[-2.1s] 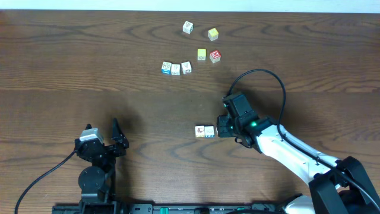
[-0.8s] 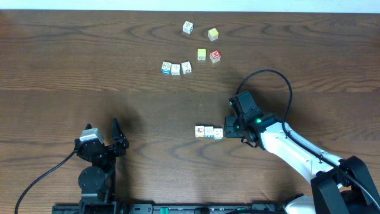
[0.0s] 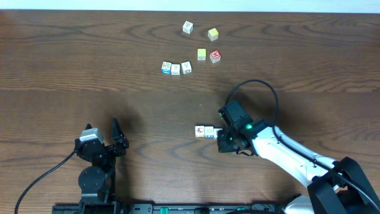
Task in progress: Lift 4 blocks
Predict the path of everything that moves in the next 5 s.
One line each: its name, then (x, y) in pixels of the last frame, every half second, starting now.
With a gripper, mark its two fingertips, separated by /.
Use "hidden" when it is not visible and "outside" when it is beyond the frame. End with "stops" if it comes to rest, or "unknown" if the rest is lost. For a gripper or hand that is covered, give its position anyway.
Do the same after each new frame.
robot's right gripper: (225, 143)/(225, 143) (221, 141)/(221, 141) (221, 140)/(221, 140) (221, 141)/(221, 141) (220, 140)/(220, 140) (219, 139)/(219, 139) (227, 144)/(227, 144) (225, 136)/(225, 136) (225, 136)/(225, 136) (232, 132)/(232, 132) (236, 89)/(245, 89)

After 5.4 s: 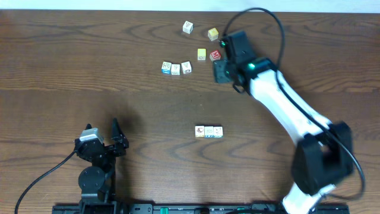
robot's right gripper: (214, 68)/(230, 65) (195, 62)/(210, 57) (185, 69)/(198, 63) (184, 67)/(196, 61) (183, 67)/(194, 62) (182, 67)/(191, 63) (182, 68)/(190, 64) (183, 70)/(191, 66) (182, 69)/(191, 65) (182, 65)/(189, 61) (183, 64)/(189, 62)

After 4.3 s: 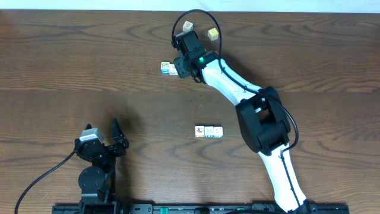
robot's right gripper: (180, 64)/(189, 60) (183, 64)/(189, 62) (188, 66)/(193, 64) (210, 46)/(217, 43) (280, 82)/(290, 81) (256, 117)/(263, 118) (237, 127)/(243, 128) (232, 126)/(238, 126) (229, 125)/(235, 125) (226, 126)/(232, 126) (226, 125)/(234, 125)

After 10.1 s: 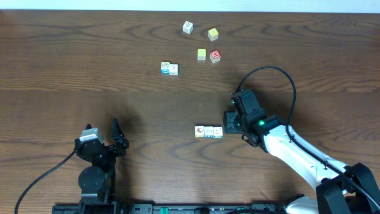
robot's right gripper: (224, 119)/(238, 119) (225, 121)/(241, 121) (230, 120)/(242, 120) (230, 123)/(244, 123) (230, 120)/(241, 120) (233, 119)/(239, 119) (237, 115)/(242, 116) (238, 118)/(238, 118) (234, 120)/(234, 120) (235, 118)/(235, 118) (245, 120)/(245, 120)

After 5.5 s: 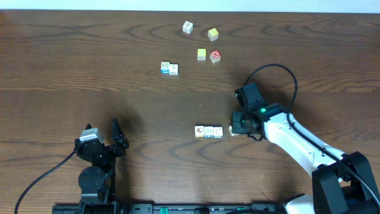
white letter block: (234, 131) (229, 133) (229, 133) (229, 133) (229, 133) (228, 133) (227, 133) stops
robot's right gripper: (241, 124)/(241, 124) (237, 128)/(237, 128) (241, 136)/(241, 136) (238, 131)/(238, 131) (237, 131)/(237, 131) (237, 133)/(237, 133) (233, 134)/(233, 134) (232, 130)/(232, 130) (232, 129)/(232, 129) (235, 130)/(235, 130) (239, 132)/(239, 132)

